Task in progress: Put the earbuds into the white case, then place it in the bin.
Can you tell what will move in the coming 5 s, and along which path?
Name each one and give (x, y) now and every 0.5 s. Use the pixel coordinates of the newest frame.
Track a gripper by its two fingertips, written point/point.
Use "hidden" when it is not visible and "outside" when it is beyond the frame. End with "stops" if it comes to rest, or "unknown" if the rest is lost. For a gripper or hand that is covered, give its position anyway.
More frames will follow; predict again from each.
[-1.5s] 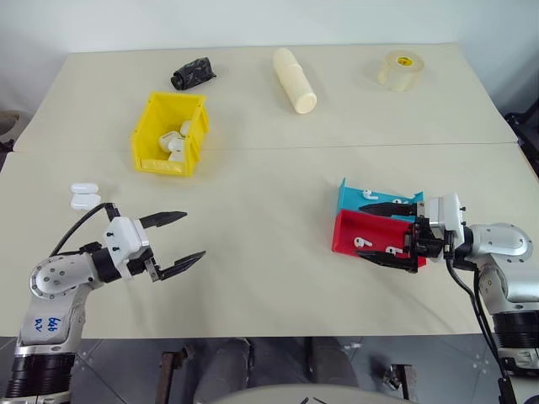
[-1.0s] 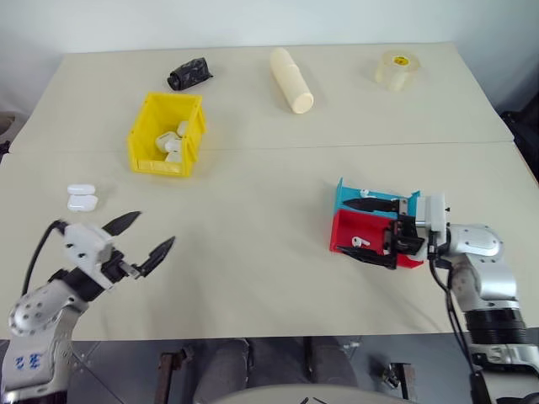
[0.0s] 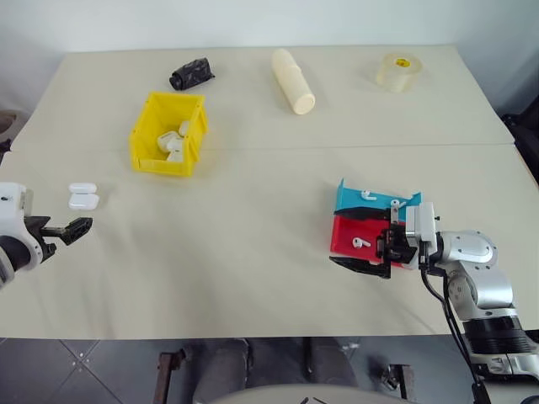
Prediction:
white earbud charging case: (84, 197) (83, 197) (82, 197) (81, 197) (92, 199) (154, 203) (227, 214) (266, 229) (297, 239) (304, 245) (303, 244)
left gripper: (74, 226)/(92, 220) (82, 215)/(97, 213) (90, 205)/(103, 206) (95, 198)/(105, 201) (102, 198)/(111, 205) (154, 198)/(171, 216) (221, 202)/(241, 231) (266, 211)/(278, 250) (299, 221)/(307, 261) (307, 227)/(314, 268) (306, 226)/(312, 266)
right gripper: (334, 212)/(329, 258) (332, 213)/(326, 258) (330, 214)/(323, 258) (329, 214)/(322, 257) (333, 214)/(324, 258) (349, 219)/(338, 262) (370, 225)/(356, 266) (403, 243)/(379, 283) (420, 247)/(400, 287) (402, 235)/(393, 276) (395, 235)/(392, 270)

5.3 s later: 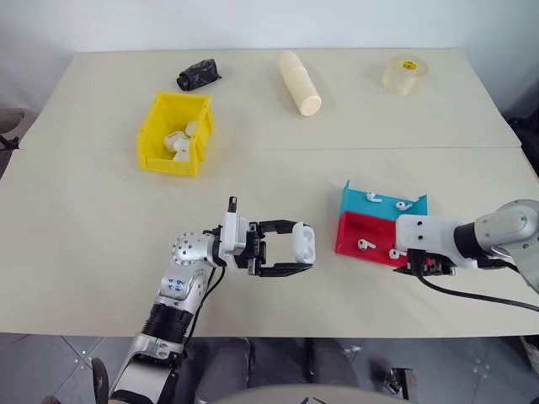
white earbud charging case: (303, 243) (304, 243) (302, 243) (297, 240) (297, 231) (300, 226) (300, 226) (299, 224) (301, 215) (282, 239) (284, 238)
white earbud: (396, 253) (394, 255) (390, 253) (373, 232) (337, 208) (310, 209) (307, 207) (307, 211) (307, 207) (286, 231) (288, 229)
left gripper: (306, 226)/(312, 265) (307, 225)/(314, 265) (304, 224)/(312, 265) (299, 222)/(307, 262) (299, 215)/(308, 255) (301, 210)/(311, 251) (301, 210)/(311, 251) (300, 209)/(311, 250) (301, 202)/(310, 243) (284, 224)/(292, 261) (286, 222)/(296, 259)
right gripper: (393, 245)/(392, 270) (391, 248)/(390, 264) (386, 247)/(385, 259) (369, 225)/(364, 238) (335, 200)/(327, 213) (308, 200)/(301, 214) (306, 198)/(298, 212) (307, 195)/(296, 217) (321, 190)/(303, 233) (450, 219)/(426, 258) (435, 193)/(418, 231)

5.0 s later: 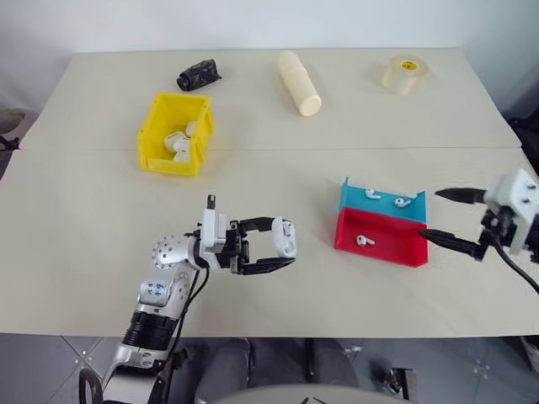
white earbud charging case: (284, 238) (292, 234) (297, 230) (296, 229) (296, 229) (295, 229) (294, 229) (295, 227) (302, 216) (307, 210) (306, 207)
white earbud: (288, 229) (296, 225) (300, 221) (299, 220) (299, 220) (298, 220) (297, 220) (298, 218) (306, 207) (311, 200) (310, 198)
white earbud: (402, 203) (403, 204) (404, 206) (404, 207) (403, 209) (403, 206) (403, 203) (390, 201) (341, 196) (319, 203) (316, 211)
left gripper: (286, 222)/(296, 259) (293, 219)/(305, 256) (298, 216)/(310, 252) (297, 215)/(309, 250) (296, 215)/(309, 250) (296, 214)/(308, 250) (295, 214)/(307, 250) (295, 212)/(307, 248) (302, 201)/(315, 238) (307, 195)/(320, 232) (306, 193)/(319, 229)
right gripper: (435, 193)/(418, 231) (417, 186)/(408, 223) (403, 185)/(400, 220) (402, 193)/(399, 220) (400, 201)/(398, 219) (399, 200)/(397, 215) (398, 197)/(397, 210) (386, 195)/(384, 206) (340, 191)/(336, 202) (319, 197)/(314, 208) (317, 204)/(310, 217)

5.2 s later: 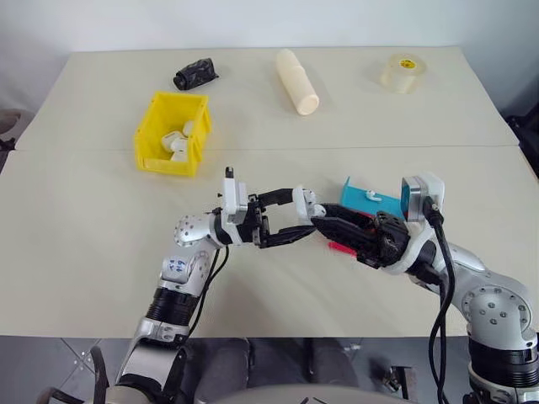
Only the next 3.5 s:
white earbud charging case: (306, 205) (277, 219) (270, 215) (254, 211) (239, 206) (195, 178) (178, 151) (163, 129)
white earbud: (309, 197) (284, 211) hidden hidden hidden hidden hidden hidden
white earbud: (318, 211) (285, 226) hidden hidden hidden hidden hidden hidden
left gripper: (305, 193)/(318, 227) (280, 205)/(284, 238) (271, 202)/(277, 233) (252, 199)/(264, 227) (234, 195)/(251, 221) (189, 173)/(214, 192) (174, 149)/(203, 168) (163, 150)/(192, 175)
right gripper: (318, 205)/(311, 219) (338, 209)/(335, 219) (331, 209)/(328, 221) (339, 204)/(332, 224) (347, 198)/(336, 227) (355, 193)/(336, 233) (356, 194)/(335, 234) (355, 203)/(336, 245)

